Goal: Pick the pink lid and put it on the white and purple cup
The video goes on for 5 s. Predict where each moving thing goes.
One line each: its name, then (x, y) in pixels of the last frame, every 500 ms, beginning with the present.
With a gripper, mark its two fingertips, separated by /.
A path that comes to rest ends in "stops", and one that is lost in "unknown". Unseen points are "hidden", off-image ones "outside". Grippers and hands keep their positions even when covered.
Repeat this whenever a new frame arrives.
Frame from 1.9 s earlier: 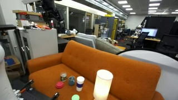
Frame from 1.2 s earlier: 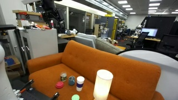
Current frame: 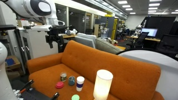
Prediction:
gripper: (61, 49)/(53, 48) (61, 49)/(53, 48) (58, 60)/(52, 57) (58, 63)/(52, 61) (58, 65)/(53, 62) (59, 72)/(53, 69) (59, 73)/(53, 70) (60, 75)/(55, 72) (59, 82)/(55, 78) (59, 84)/(54, 81) (61, 84)/(56, 81)

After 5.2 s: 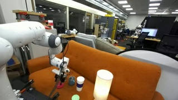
pink lid: (60, 85) (60, 85) (60, 85) (60, 85) (60, 85) (59, 85) (58, 86) (60, 83) (63, 81) (67, 78) (68, 77)
gripper: (61, 84)/(56, 82) (62, 85)/(57, 82) (62, 85)/(57, 83) (62, 86)/(57, 83) (61, 86)/(57, 83) (61, 86)/(57, 83) (59, 88)/(54, 85) (61, 85)/(57, 81) (65, 82)/(61, 78) (69, 78)/(65, 74) (69, 78)/(64, 74)

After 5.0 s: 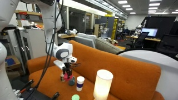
pink lid: (68, 77) (74, 75) (78, 75) (78, 75) (79, 75) (81, 77) (82, 77) (82, 77) (81, 78) (80, 78) (79, 79)
gripper: (69, 78)/(64, 74) (75, 76)/(70, 73) (80, 76)/(74, 74) (80, 76)/(74, 74) (81, 76)/(75, 75) (84, 77)/(78, 76) (85, 77)/(79, 77) (85, 77)/(79, 76) (84, 77)/(78, 77) (84, 78)/(77, 78) (83, 79)/(76, 78)

